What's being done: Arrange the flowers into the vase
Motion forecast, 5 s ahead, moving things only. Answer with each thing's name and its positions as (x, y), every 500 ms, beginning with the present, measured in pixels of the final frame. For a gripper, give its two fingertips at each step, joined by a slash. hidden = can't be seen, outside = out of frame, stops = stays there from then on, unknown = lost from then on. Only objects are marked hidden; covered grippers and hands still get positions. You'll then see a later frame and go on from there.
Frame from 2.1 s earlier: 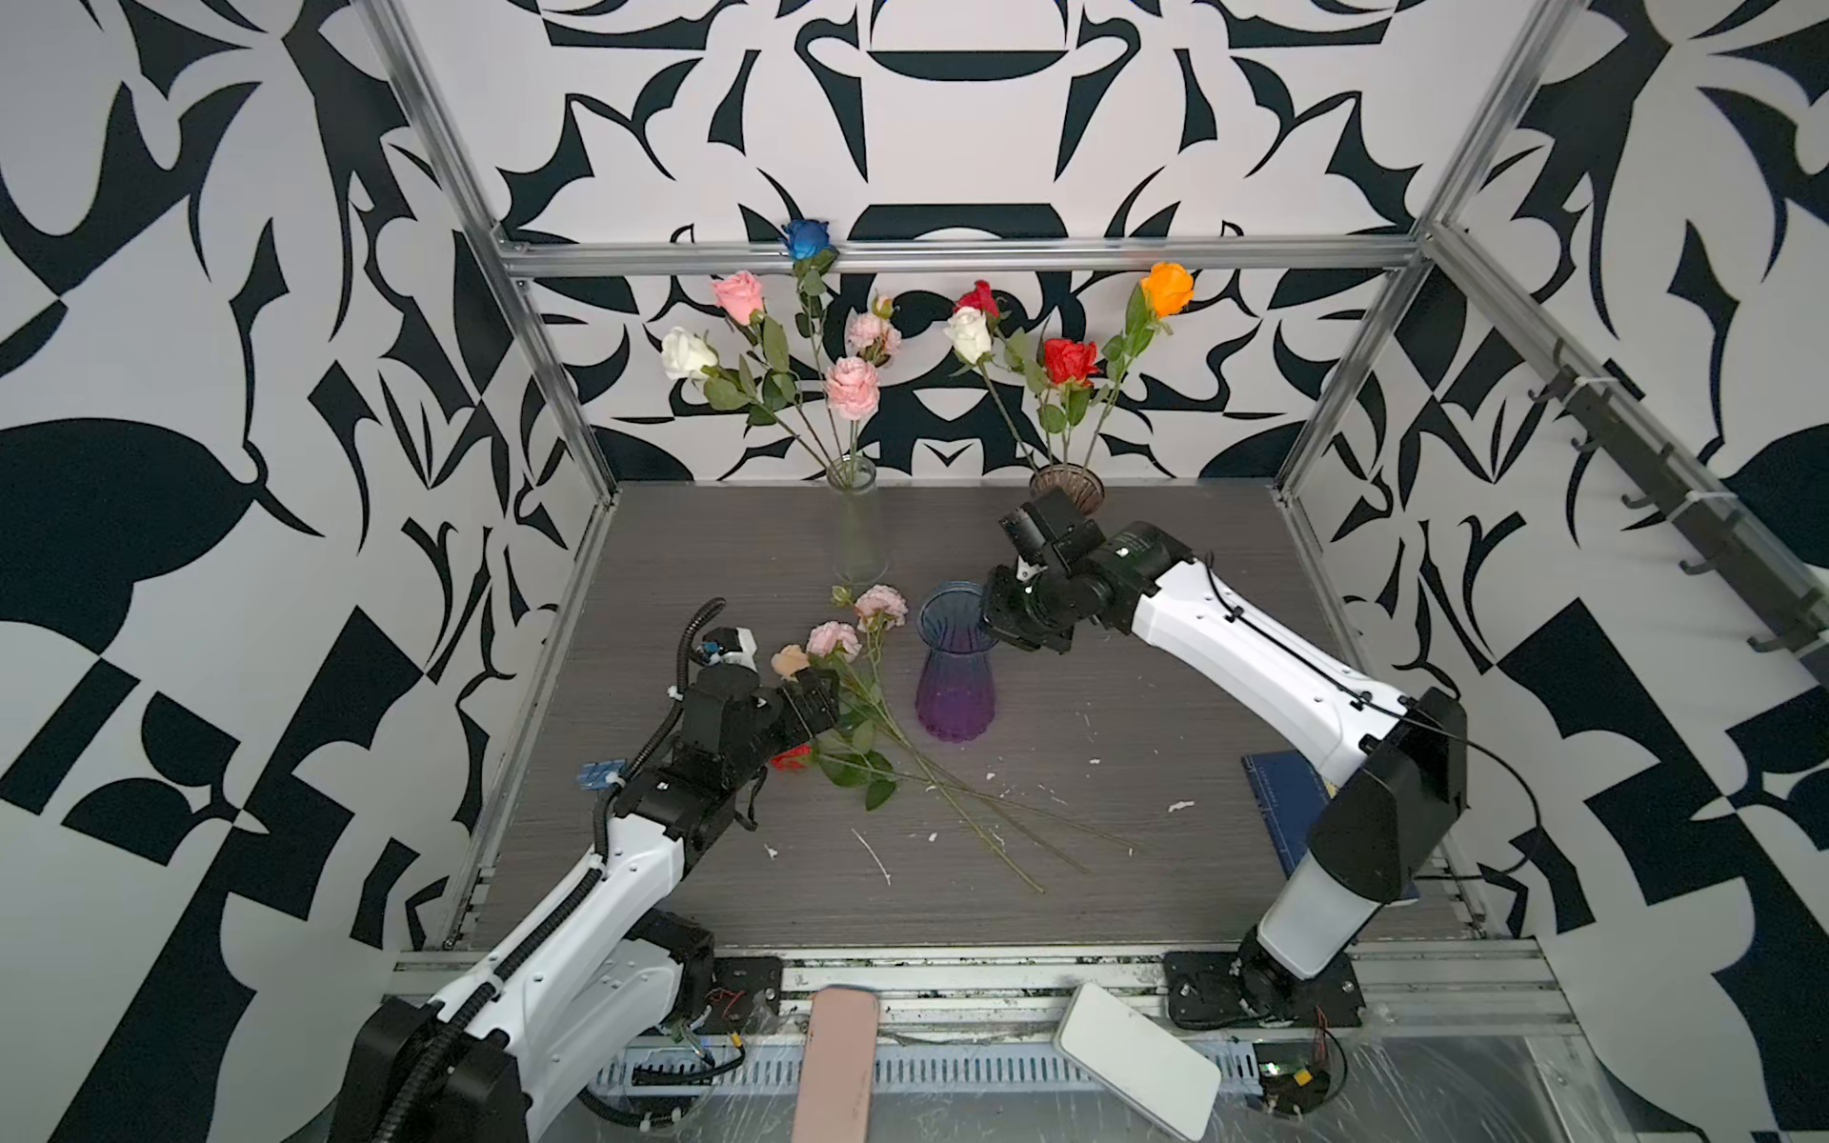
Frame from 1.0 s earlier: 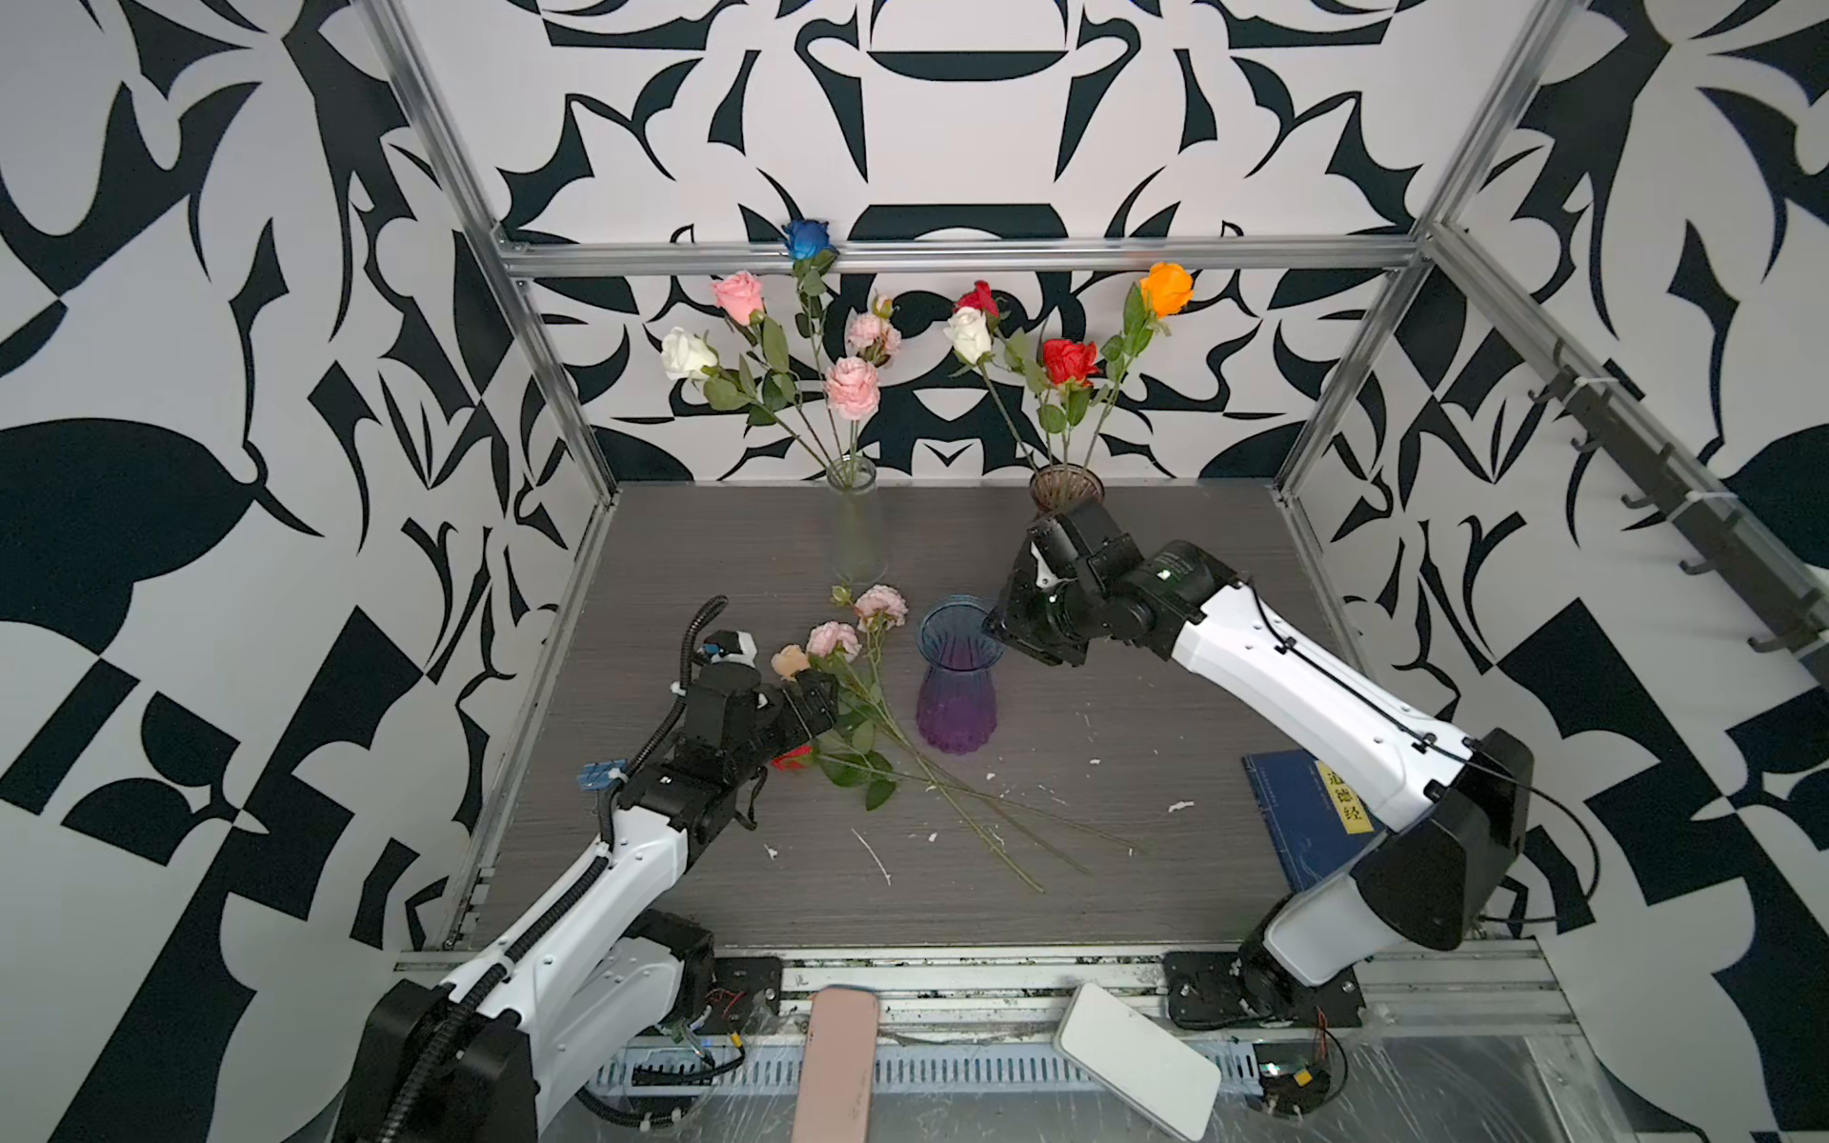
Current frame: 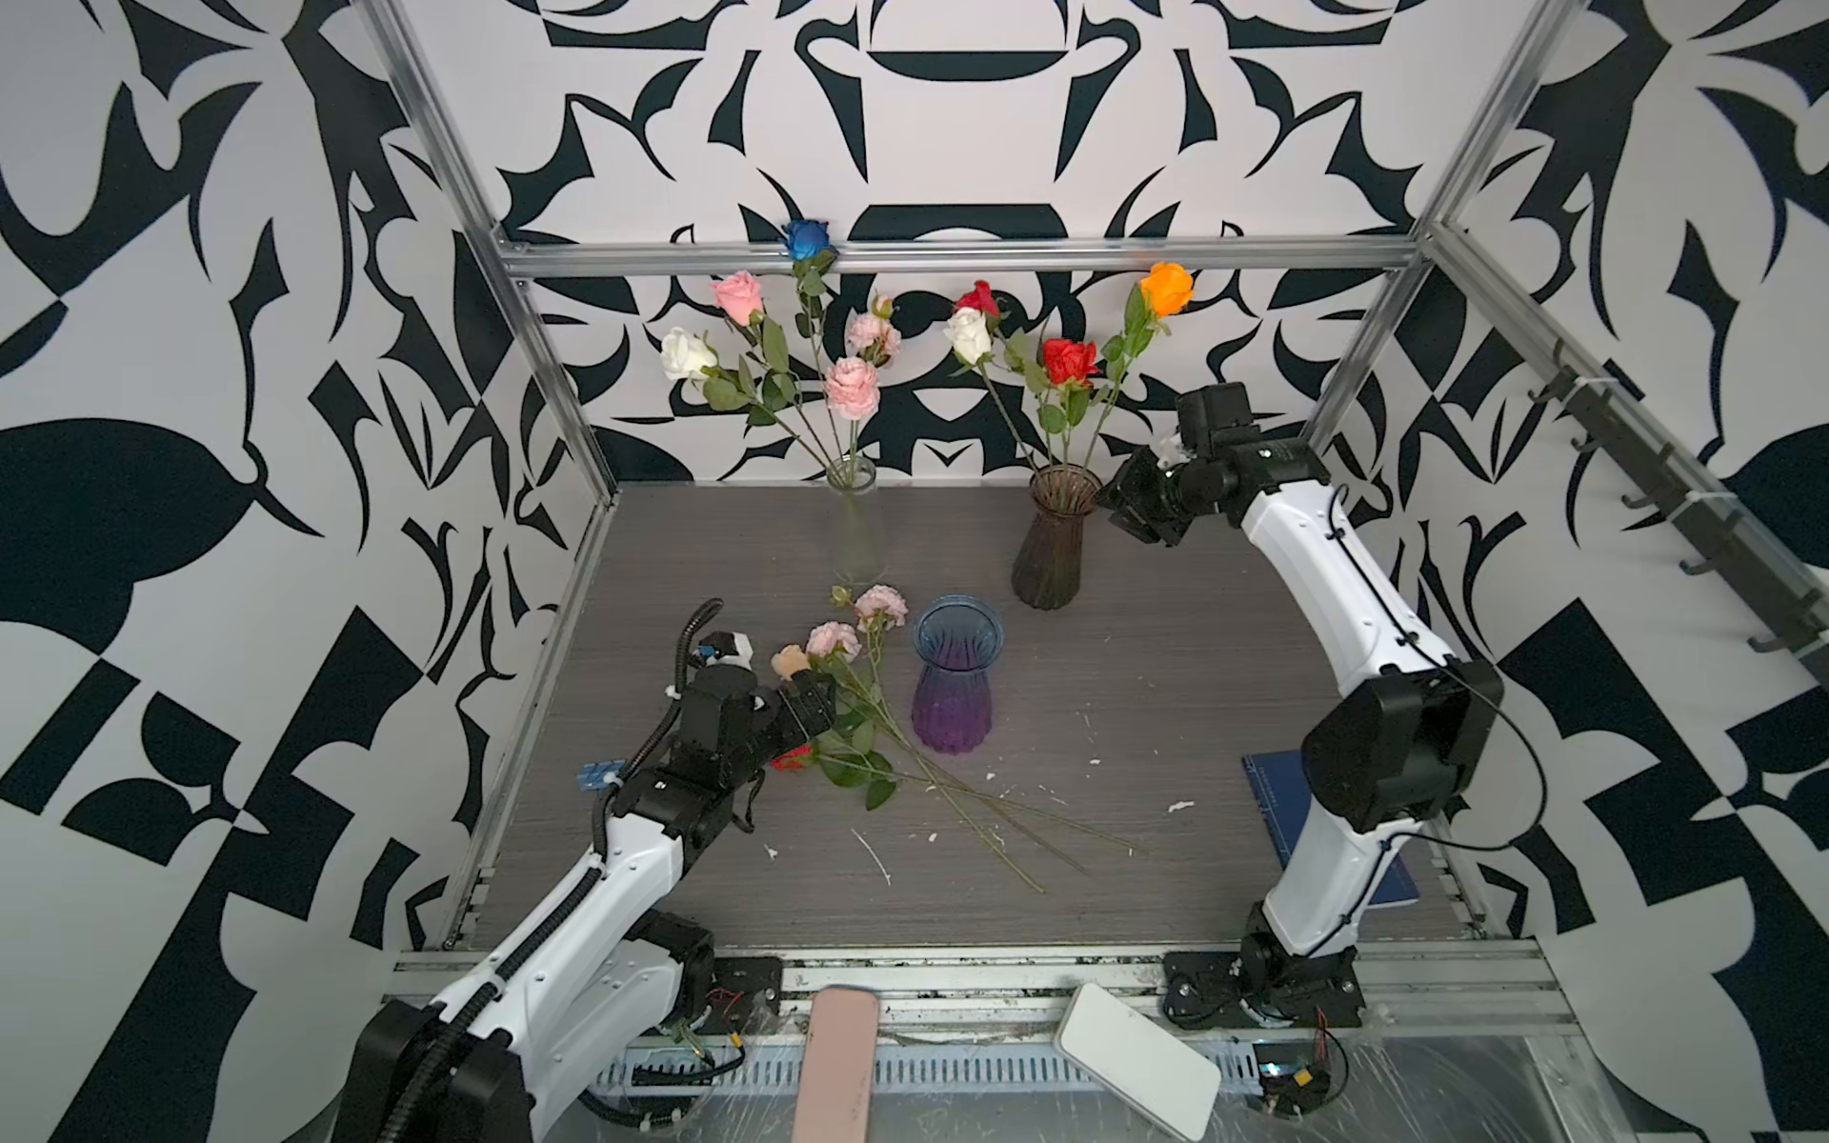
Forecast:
brown vase with roses: (1055, 534) (1055, 534) (1056, 532) (1092, 531) (1168, 537) stops
red rose: (914, 783) (914, 783) (914, 783) (914, 783) (914, 783) (914, 783) (914, 783) (914, 783) (914, 783) (942, 790) (960, 794)
robot's left gripper: (774, 710)/(832, 680) (765, 710)/(824, 680) (764, 710)/(823, 680) (762, 714)/(821, 683) (762, 714)/(821, 683) (762, 717)/(820, 685) (761, 719)/(818, 684) (762, 724)/(818, 688) (773, 739)/(828, 702) (829, 779)/(870, 729) (825, 799)/(852, 725)
robot's right gripper: (1095, 497)/(1112, 515) (1090, 500)/(1104, 512) (1089, 497)/(1093, 500) (1124, 498)/(1127, 500) (1211, 503)/(1214, 505) (1219, 504)/(1222, 507) (1210, 493)/(1225, 506) (1233, 479)/(1252, 494) (1093, 654)/(1110, 656) (1059, 769)/(1075, 772) (1093, 790)/(1116, 796)

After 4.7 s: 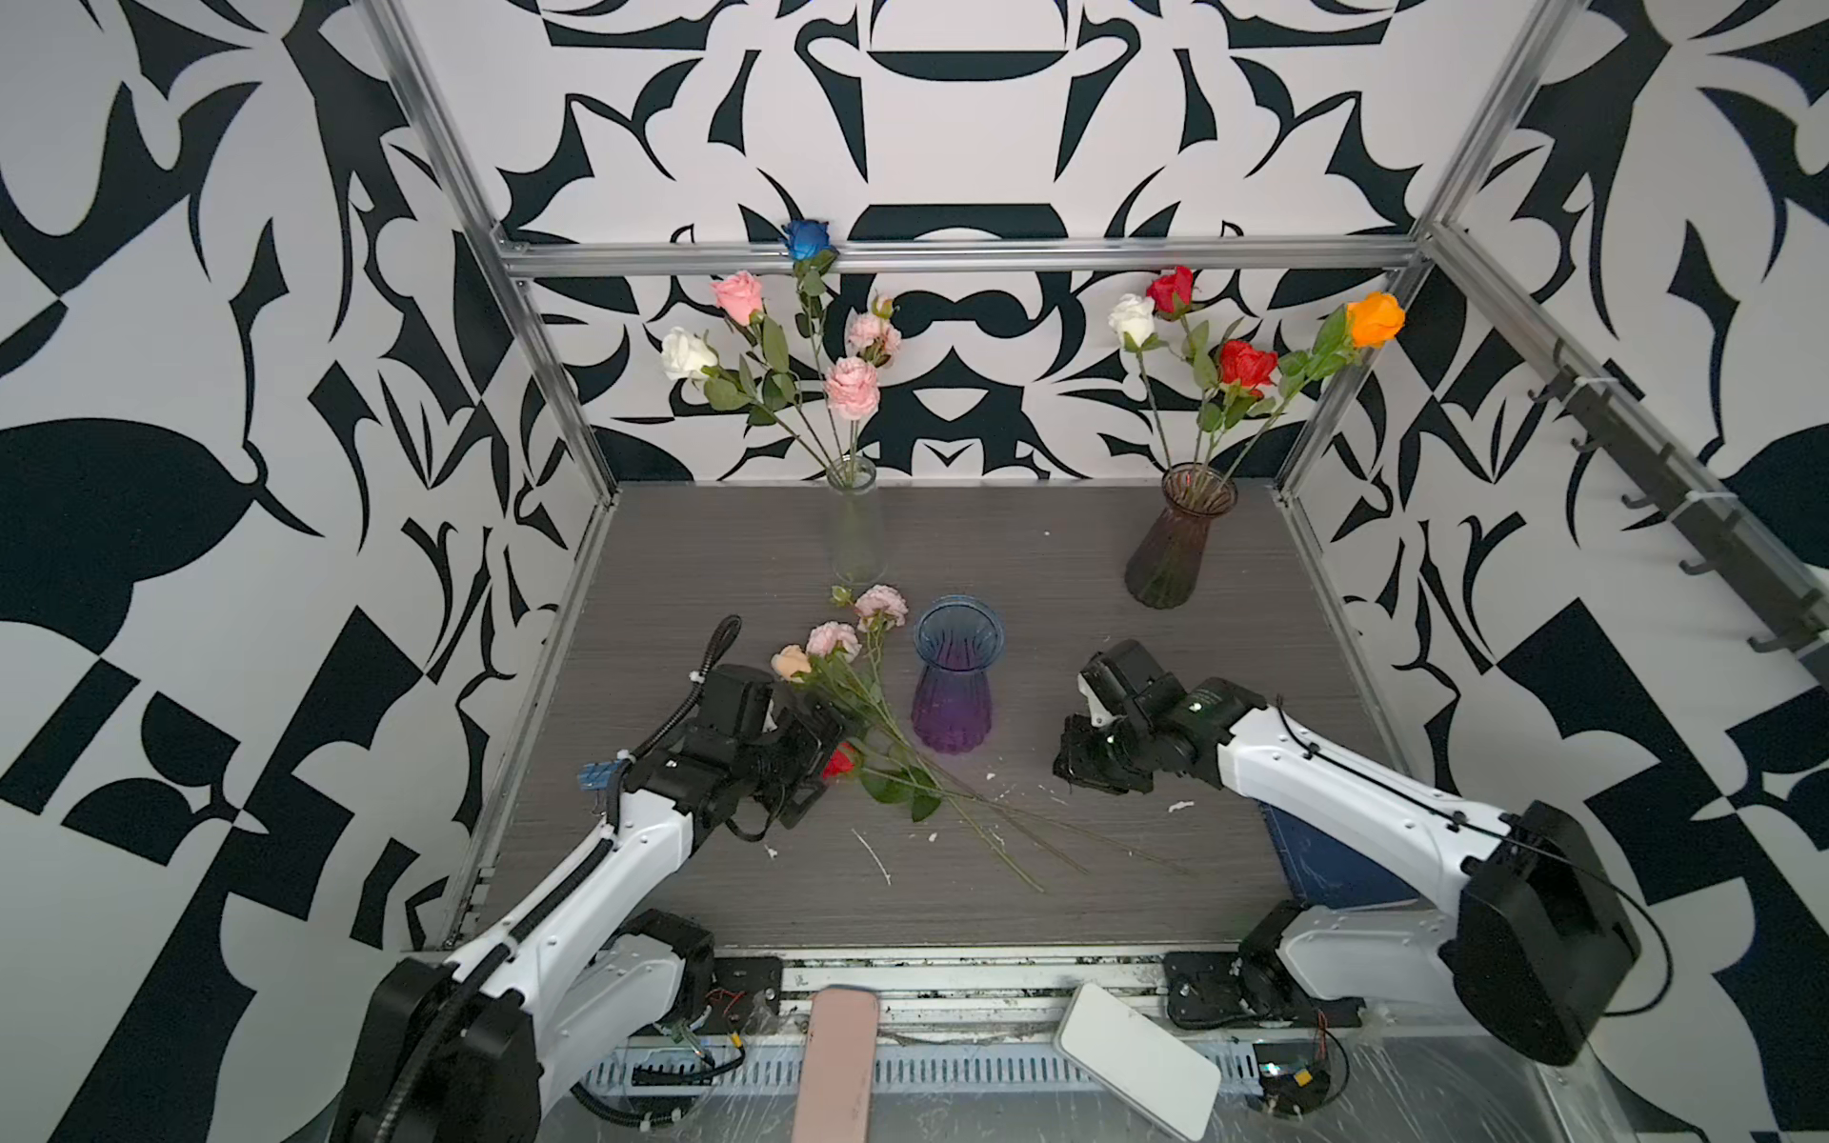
red rose: (960, 794) (960, 794) (960, 794) (933, 787) (917, 783) (917, 783) (917, 783) (917, 783) (912, 780) (841, 805) (805, 694)
robot's left gripper: (823, 785)/(860, 722) (829, 808)/(852, 731) (836, 812)/(856, 734) (839, 816)/(855, 737) (844, 800)/(854, 742) (857, 766)/(872, 720) (887, 806)/(903, 763) (883, 809)/(896, 769) (878, 794)/(883, 777) (805, 813)/(806, 810) (763, 704)/(763, 701)
robot's right gripper: (1055, 769)/(1070, 772) (1138, 818)/(1162, 830) (1144, 853)/(1165, 865) (1092, 825)/(1111, 834) (1030, 776)/(1048, 785) (1123, 740)/(1138, 753) (1134, 747)/(1149, 758) (1131, 753)/(1145, 763) stops

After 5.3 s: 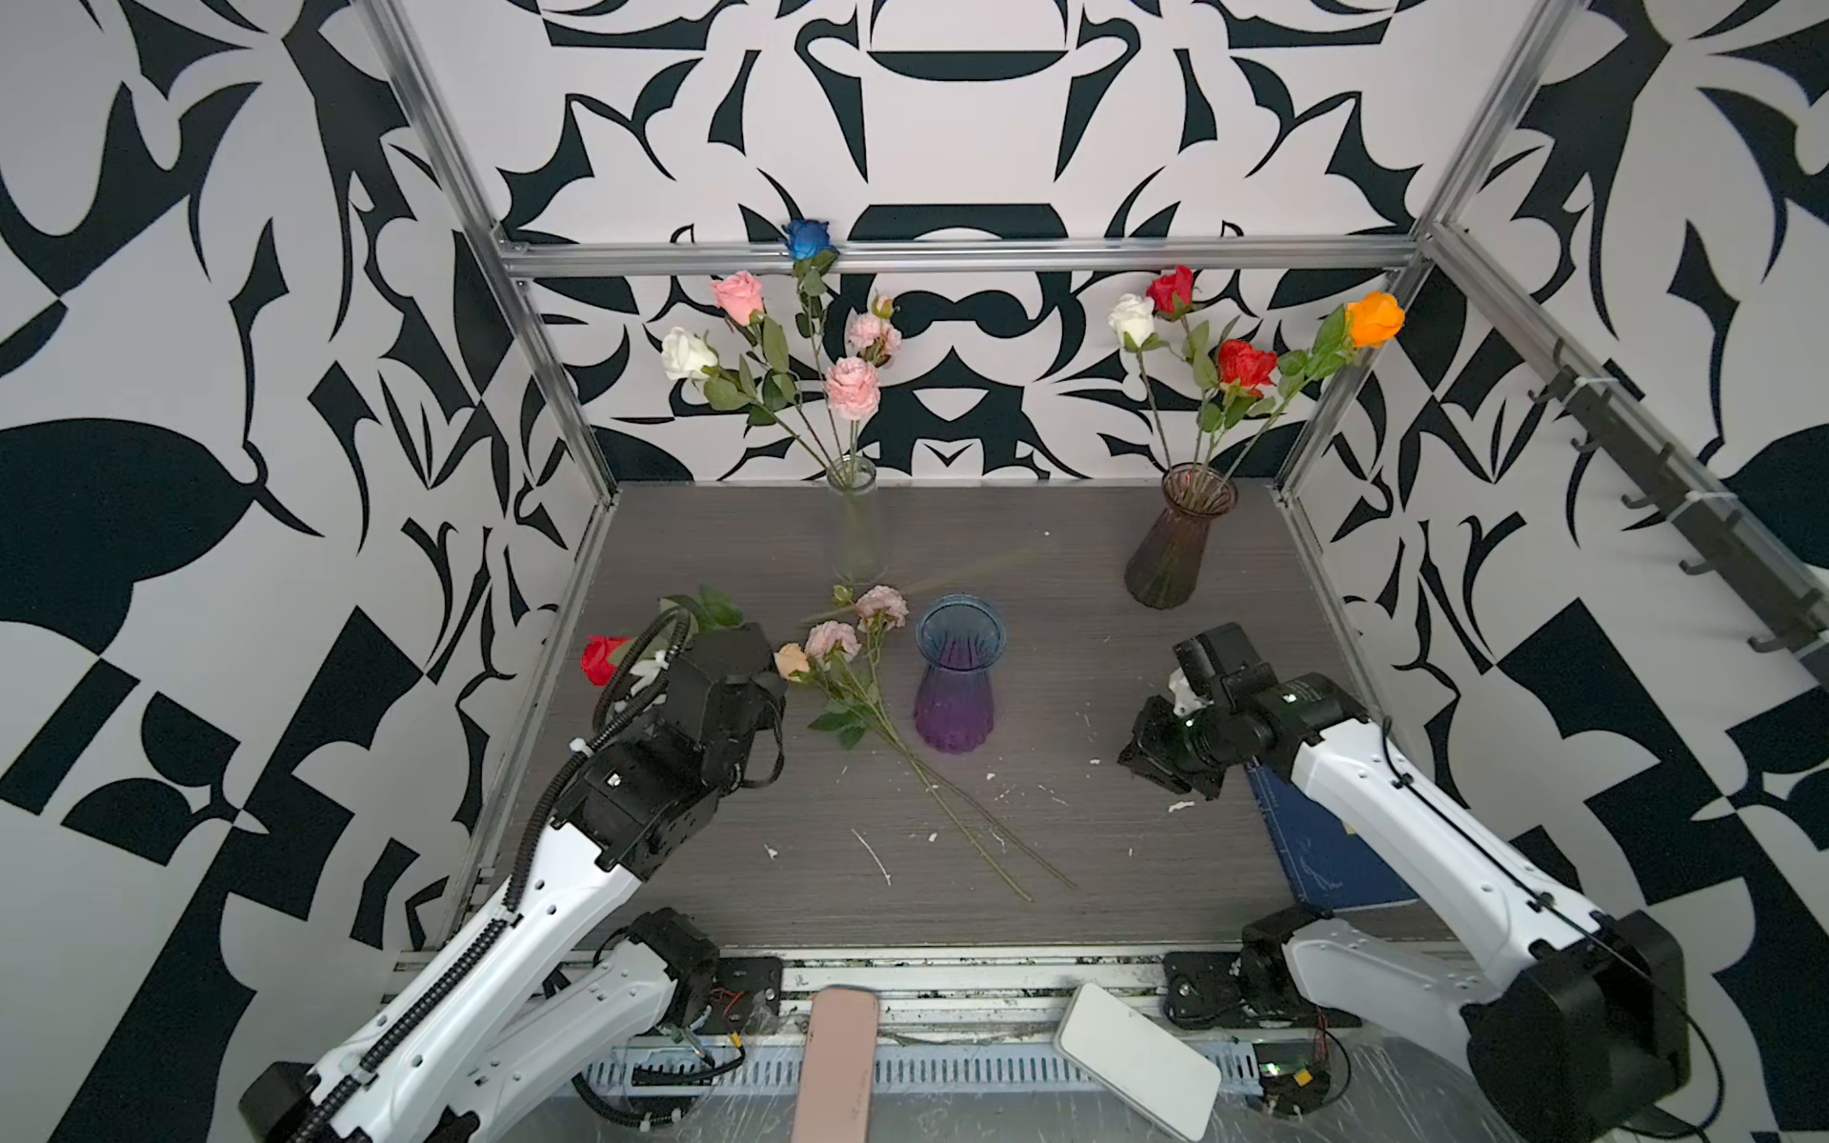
red rose: (786, 614) (743, 503) (749, 409) (778, 414) (816, 438) (865, 468) (917, 496) (972, 523) stops
robot's left gripper: (756, 629)/(755, 627) (722, 491)/(722, 488) (757, 413)/(758, 411) (786, 418)/(787, 416) (824, 431)/(825, 430) (897, 466)/(900, 465) (894, 487)/(910, 483) (892, 488)/(909, 484) (855, 569)/(869, 562) (850, 626)/(863, 615) (855, 671)/(869, 657)

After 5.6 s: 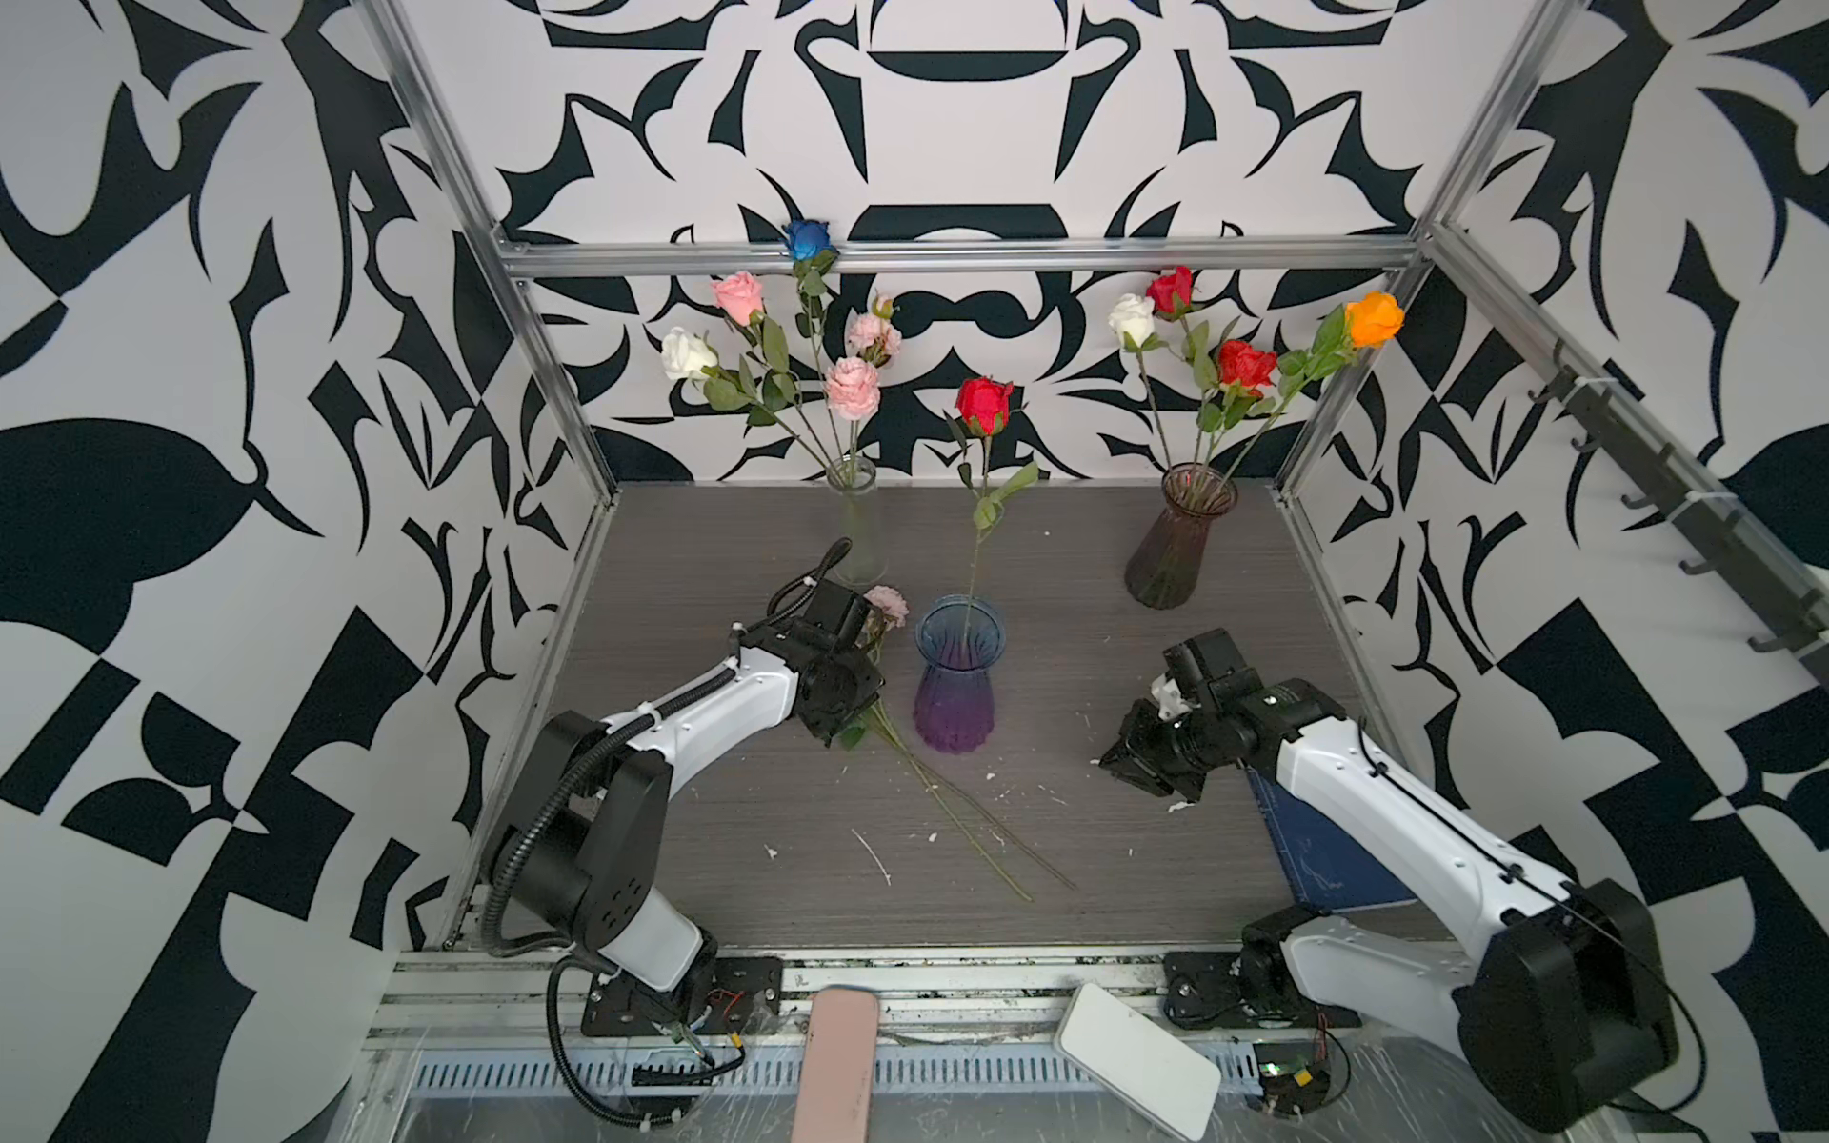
peach rose: (906, 757) (906, 757) (906, 757) (901, 762) (893, 772) (885, 781) (883, 783) (883, 783) (878, 771) (867, 742) (856, 712)
robot's left gripper: (855, 706)/(867, 696) (864, 700)/(875, 692) (857, 708)/(868, 700) (854, 718)/(865, 711) (855, 722)/(864, 716) (855, 718)/(856, 717) (840, 686)/(852, 678) (840, 712)/(853, 703) (840, 730)/(852, 721) stops

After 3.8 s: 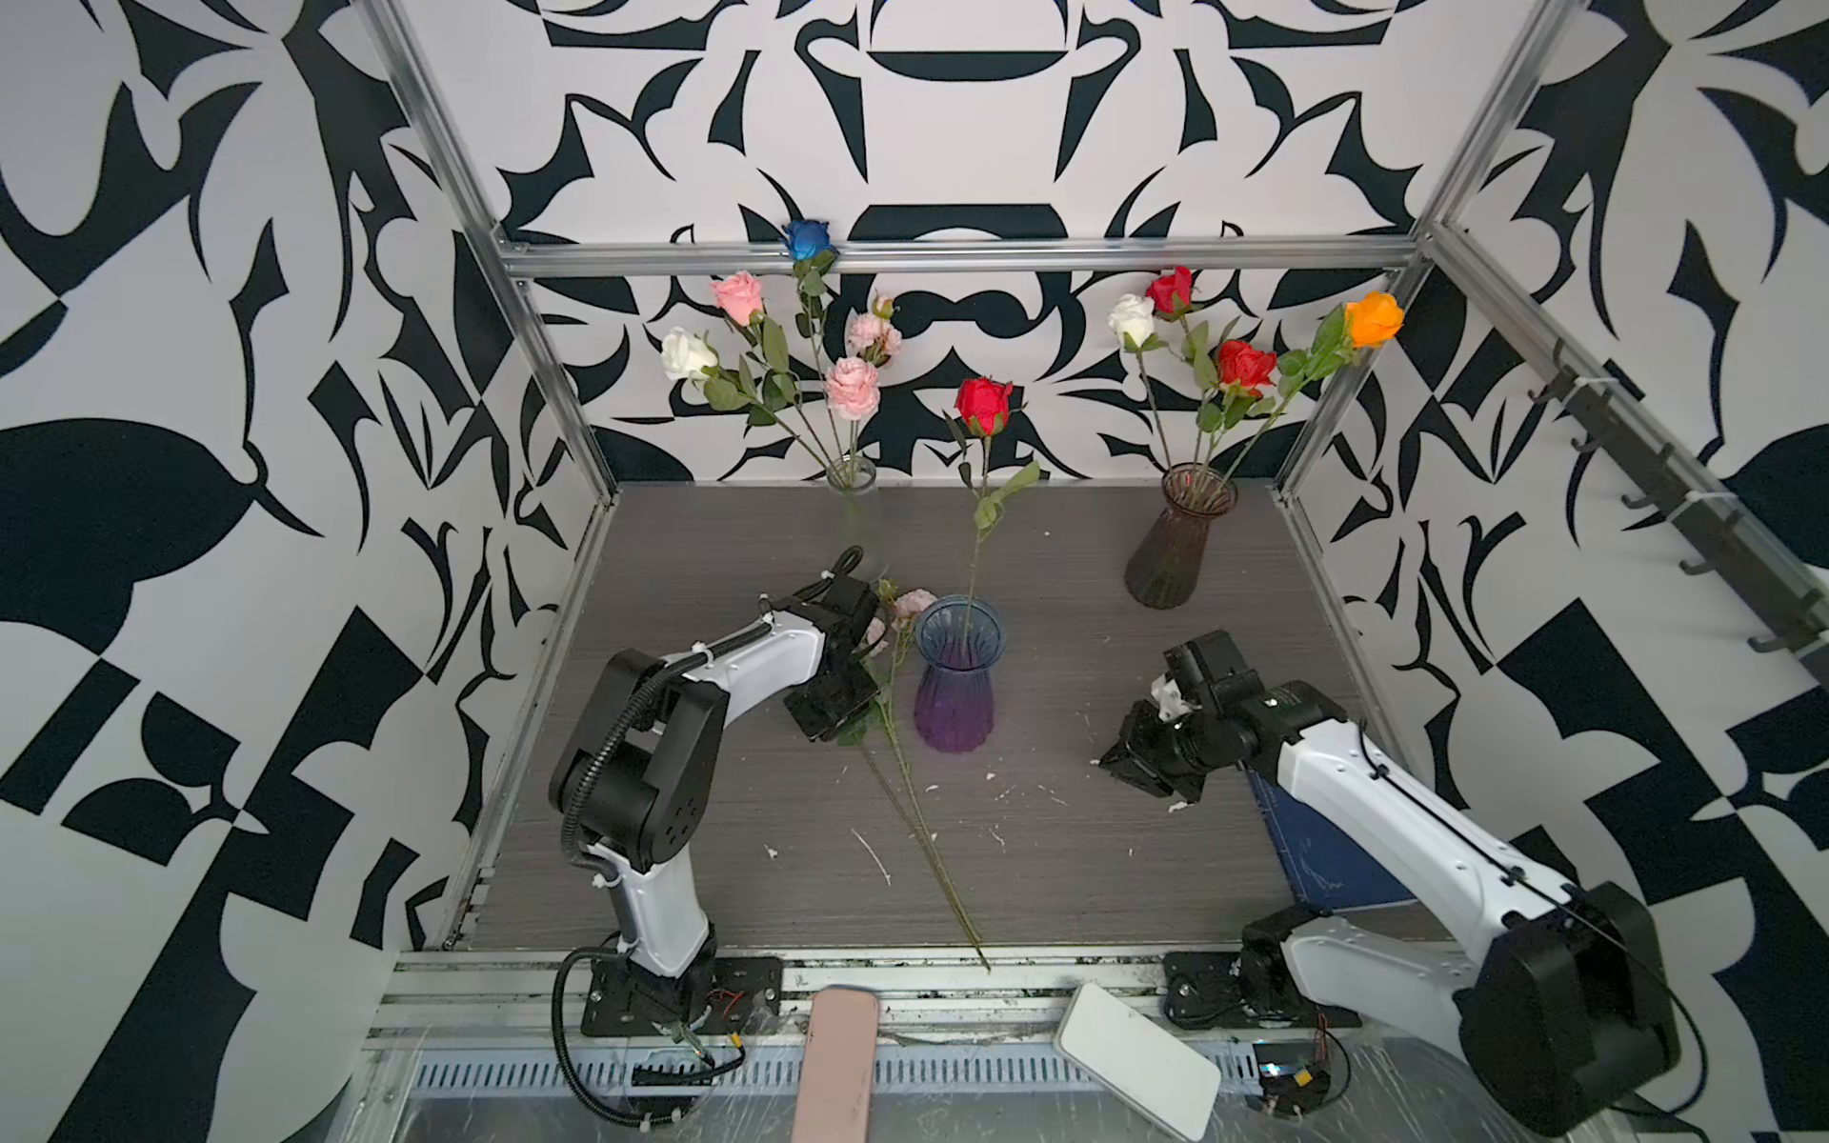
peach rose: (883, 783) (872, 753) (860, 724) (849, 694) (793, 587) (737, 480) (716, 461) (698, 457) (723, 465) (760, 479) (855, 483)
robot's left gripper: (839, 730)/(851, 722) (840, 733)/(852, 725) (846, 732)/(850, 729) (825, 661)/(827, 659) (791, 552)/(793, 550) (752, 477)/(754, 475) (727, 449)/(728, 448) (705, 446)/(708, 445) (695, 449)/(697, 448) (772, 473)/(775, 472) (875, 481)/(877, 481)

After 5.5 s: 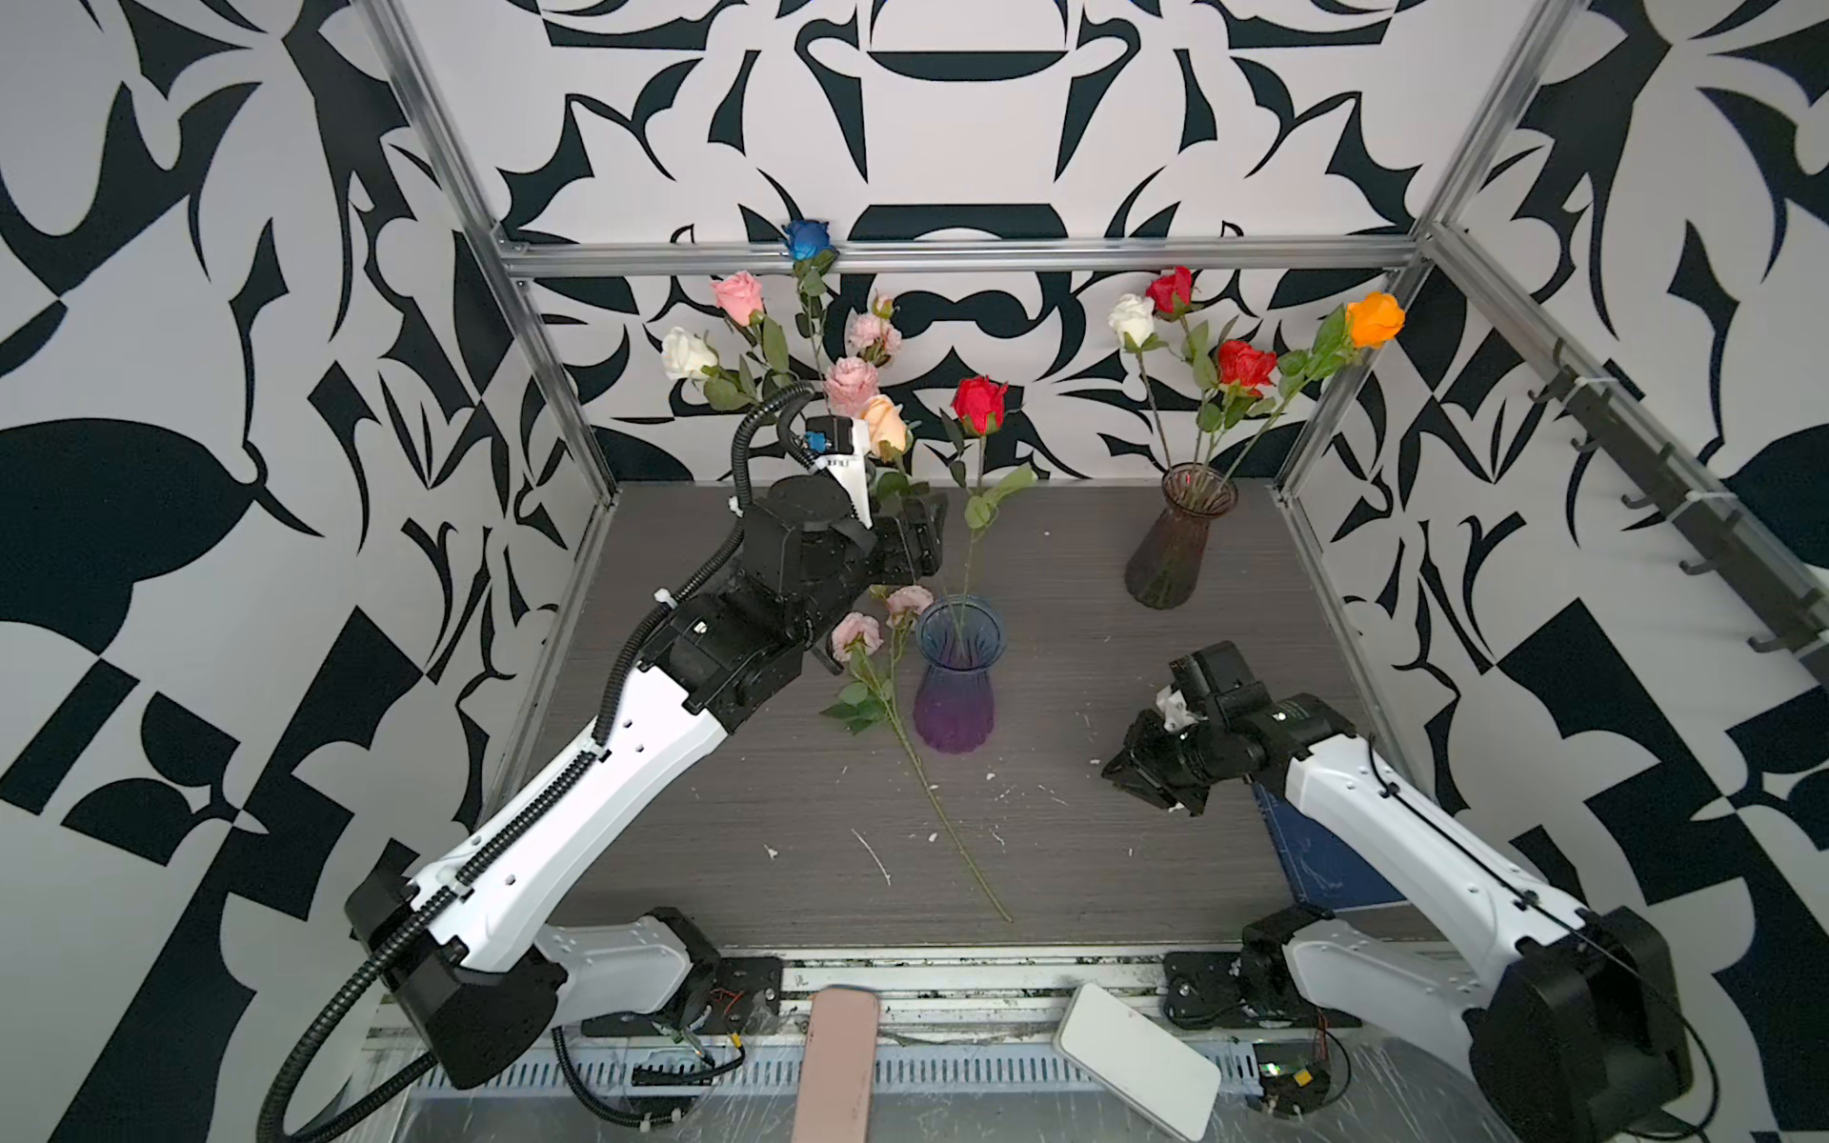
peach rose: (912, 549) (903, 551) (891, 555) (881, 558) stops
pink flower sprig: (906, 726) (906, 726) (906, 726) (906, 726) (906, 726) (906, 726) (906, 726) (891, 726) (876, 726) (857, 726) (817, 732)
robot's left gripper: (879, 500)/(944, 498) (857, 497)/(918, 482) (837, 497)/(889, 474) (784, 502)/(822, 479) (762, 616)/(795, 588) (800, 715)/(829, 679) (818, 726)/(844, 693) (808, 765)/(832, 728) (810, 776)/(834, 738) stops
robot's right gripper: (1105, 772)/(1115, 781) (1104, 774)/(1114, 783) (1097, 777)/(1107, 785) (1059, 786)/(1071, 790) (1019, 796)/(1030, 798) (984, 873)/(1002, 870) (958, 908)/(977, 900) (963, 904)/(993, 888) (964, 910)/(978, 902) (935, 888)/(935, 887) (937, 871)/(938, 871)

